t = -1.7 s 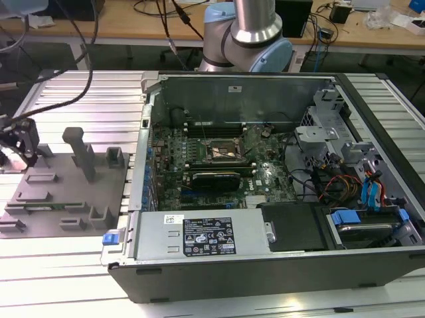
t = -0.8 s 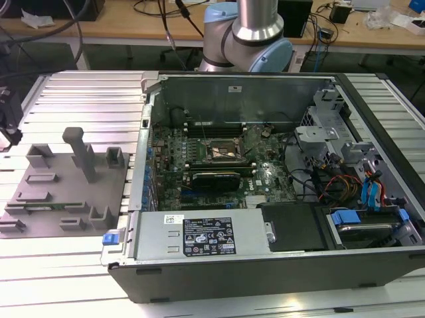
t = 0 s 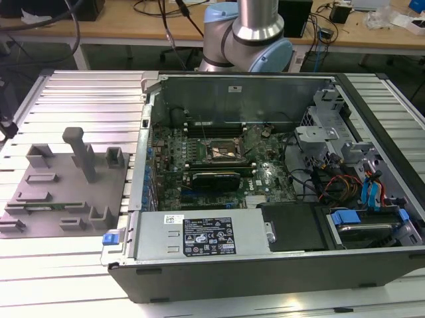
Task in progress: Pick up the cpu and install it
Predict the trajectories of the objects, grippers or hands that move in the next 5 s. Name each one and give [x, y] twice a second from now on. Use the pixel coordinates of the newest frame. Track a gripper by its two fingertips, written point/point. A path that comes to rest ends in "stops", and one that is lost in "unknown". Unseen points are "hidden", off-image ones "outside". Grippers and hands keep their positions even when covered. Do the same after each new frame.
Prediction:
square silver CPU: [0, 134] hidden hidden hidden hidden hidden hidden hidden hidden hidden [0, 101]
gripper: [15, 137]/outside [12, 133]/outside [8, 127]/outside [4, 121]/outside outside outside outside [1, 105]/outside [8, 104]/outside [14, 104]/outside [20, 104]/outside

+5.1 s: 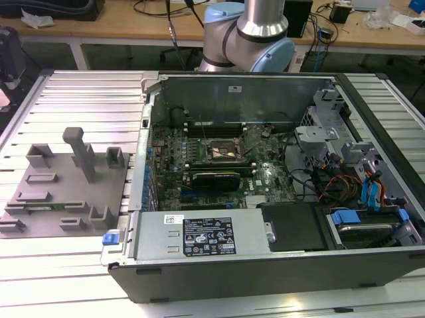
square silver CPU: [0, 101] [5, 101] [11, 101] [17, 101] [25, 101] [33, 101] [42, 101] [52, 100] [62, 100] [74, 100] [88, 100]
gripper: [21, 104]/outside [29, 104]/outside [37, 104]/[6, 104] [43, 104]/[12, 104] [50, 104]/[19, 104] [59, 104]/[28, 104] [66, 104]/[36, 104] [76, 104]/[46, 104] [87, 104]/[57, 104] [99, 104]/[69, 104] [110, 104]/[80, 104]

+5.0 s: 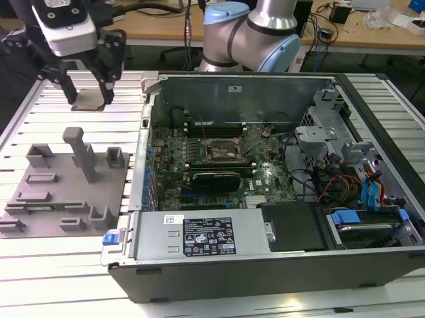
square silver CPU: [88, 100] [99, 100] [110, 100] [121, 99] [131, 99] [149, 99] [161, 99] [174, 99] [186, 99] [200, 99] [212, 99]
gripper: [110, 104]/[80, 104] [120, 103]/[90, 104] [130, 103]/[101, 104] [141, 103]/[111, 103] [153, 103]/[123, 103] [165, 103]/[136, 103] [177, 103]/[148, 103] [190, 103]/[162, 103] [202, 102]/[174, 103] [215, 102]/[186, 103] [226, 102]/[198, 102]

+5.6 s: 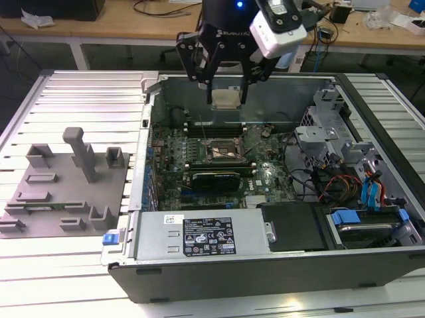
square silver CPU: [226, 99] [233, 99] [238, 100] [237, 105] [236, 110] [235, 115] [234, 122] [232, 129] [231, 132] stops
gripper: [239, 102]/[211, 102] [249, 102]/[221, 102] [251, 102]/[223, 102] [250, 107]/[223, 108] [249, 113]/[222, 114] [247, 119]/[221, 119] [246, 126]/[220, 126] [244, 132]/[219, 132] [243, 136]/[218, 136] [241, 136]/[217, 136] [239, 135]/[216, 135]

